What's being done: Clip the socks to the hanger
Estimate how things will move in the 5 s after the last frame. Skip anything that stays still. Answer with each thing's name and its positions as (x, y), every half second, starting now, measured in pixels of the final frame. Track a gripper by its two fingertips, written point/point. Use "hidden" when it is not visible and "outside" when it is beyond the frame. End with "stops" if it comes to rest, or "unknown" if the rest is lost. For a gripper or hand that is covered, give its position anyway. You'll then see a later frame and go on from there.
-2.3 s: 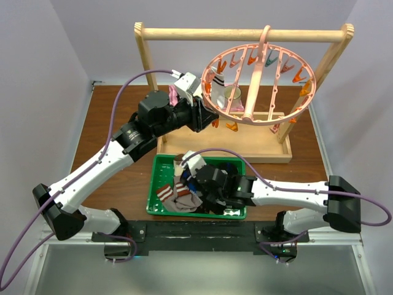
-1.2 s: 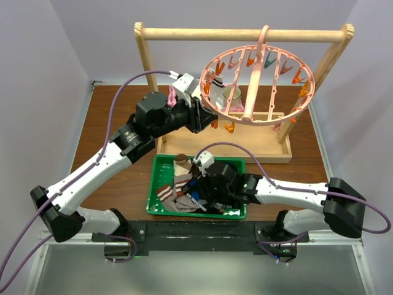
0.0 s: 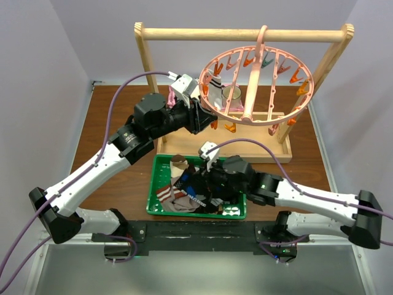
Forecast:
black sock with blue and white marks: (201, 191) (210, 172) (214, 169) (209, 170) (209, 170) (209, 169) (208, 166) (209, 163) (213, 161) stops
white sock with black stripes: (214, 91) (216, 91) (217, 87) (224, 91) (222, 89) stops
robot's left gripper: (213, 113)/(216, 116) (214, 113)/(217, 115) (213, 110)/(217, 112) (215, 107)/(219, 110) (213, 105)/(218, 109) (212, 105)/(216, 108) (212, 106)/(216, 110) (214, 106)/(218, 109) (215, 108)/(219, 111) stops
robot's right gripper: (193, 175)/(193, 175) (217, 150)/(217, 150) (225, 144)/(225, 144) (218, 147)/(218, 147) (213, 150)/(213, 150) (208, 151)/(208, 151) (199, 137)/(199, 137) (225, 127)/(225, 127) (223, 131)/(223, 131) (219, 132)/(219, 132) (217, 134)/(217, 134)

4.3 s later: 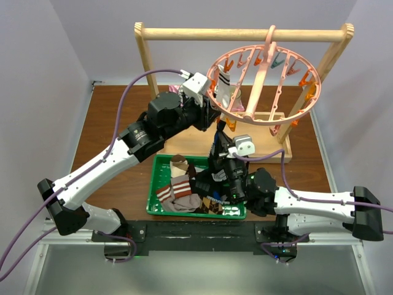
black sock with blue and white marks: (214, 160) (214, 161) (213, 161) (212, 161) (210, 161) (211, 158) (214, 155) (214, 155) (216, 154) stops
white sock with black stripes: (223, 89) (222, 88) (222, 88) (222, 88) (222, 88) (221, 89) (221, 93) (222, 89) (223, 91) (228, 91) (236, 85)
robot's left gripper: (216, 109)/(220, 111) (218, 108)/(222, 111) (218, 108)/(222, 111) (218, 109)/(222, 111) (218, 109)/(223, 111) (219, 108)/(223, 111) (212, 104)/(232, 117) (209, 104)/(231, 116) (202, 101)/(224, 111) (193, 97)/(216, 105) (187, 91)/(211, 96)
robot's right gripper: (221, 132)/(221, 132) (217, 133)/(217, 133) (216, 134)/(216, 134) (211, 131)/(211, 131) (214, 128)/(214, 128) (215, 121)/(215, 121) (220, 120)/(220, 120) (201, 128)/(216, 122) (232, 126)/(249, 120) (248, 130)/(265, 124) (227, 159)/(239, 150)

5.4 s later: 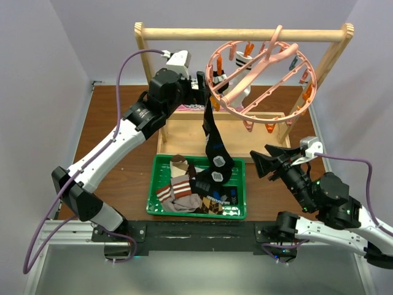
white sock with black stripes: (242, 80) (241, 83) (239, 86) (242, 86) (251, 91) (259, 95) stops
robot's left gripper: (185, 86)/(209, 89) (184, 85)/(208, 88) (181, 84)/(205, 86) (183, 81)/(206, 87) (195, 103)/(209, 118) (203, 115)/(214, 128) (214, 111)/(219, 116) (215, 107)/(220, 112) (217, 108)/(221, 112) (216, 102)/(220, 107) (215, 102)/(220, 106)
robot's right gripper: (251, 150)/(264, 144) (249, 134)/(265, 131) (247, 131)/(259, 128) (242, 131)/(245, 130) (220, 126)/(223, 125) (209, 124)/(212, 123) (207, 125)/(211, 124) (216, 135)/(226, 131) (218, 133)/(231, 127) (224, 118)/(240, 113) (223, 114)/(235, 109)

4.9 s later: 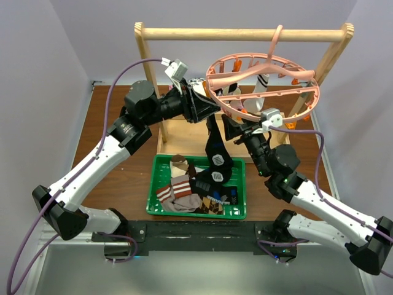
robot's left gripper: (215, 102)/(220, 106) (214, 101)/(220, 106) (210, 103)/(222, 112) (219, 104)/(230, 112) (222, 99)/(231, 107) (222, 101)/(227, 104) (222, 101)/(225, 103) (221, 100)/(224, 102) (219, 98)/(223, 101) (219, 94)/(223, 97) (219, 98)/(222, 101)
robot's right gripper: (223, 114)/(238, 109) (222, 113)/(226, 111) (218, 113)/(221, 111) (216, 111)/(219, 110) (216, 111)/(219, 110) (215, 111)/(218, 110) (211, 117)/(223, 112) (224, 145)/(234, 139) (203, 188)/(213, 178) (188, 196)/(198, 186) (185, 189)/(187, 187)

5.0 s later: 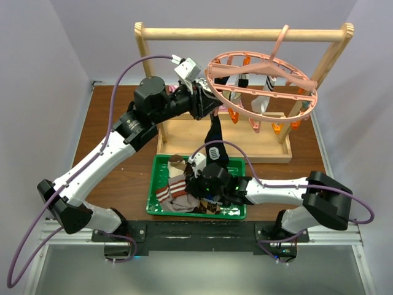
grey sock with red-striped cuff: (182, 191) (181, 191) (181, 191) (180, 191) (180, 191) (179, 191) (178, 192) (176, 191) (175, 192) (189, 178) (210, 156)
robot's left gripper: (219, 98)/(222, 101) (218, 100)/(222, 103) (218, 102)/(221, 105) (217, 103)/(220, 106) (216, 102)/(219, 105) (216, 104)/(219, 107) (216, 105)/(219, 108) stops
robot's right gripper: (185, 189)/(187, 187) (188, 182)/(190, 180) (198, 189)/(205, 180) (192, 186)/(196, 171) (190, 190)/(190, 176) (183, 191)/(182, 177) (179, 193)/(178, 180) (175, 190)/(174, 185) (172, 183)/(172, 183) (181, 158)/(181, 158) (214, 140)/(214, 140)

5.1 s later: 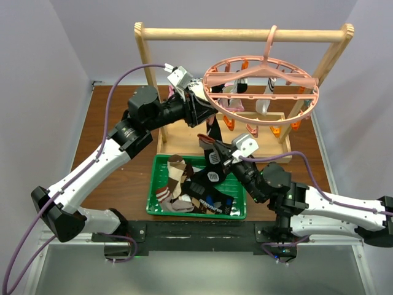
grey sock with red-striped cuff: (212, 154) (213, 155) (217, 146) (215, 146) (212, 146) (213, 146) (214, 147) (215, 147) (211, 151) stops
robot's right gripper: (215, 141)/(215, 141) (218, 137)/(218, 137) (221, 125)/(221, 125) (223, 124)/(223, 124) (216, 126)/(216, 126) (217, 127)/(217, 127) (218, 125)/(218, 125) (216, 128)/(216, 128) (213, 133)/(213, 133) (220, 131)/(220, 131) (215, 133)/(215, 133)

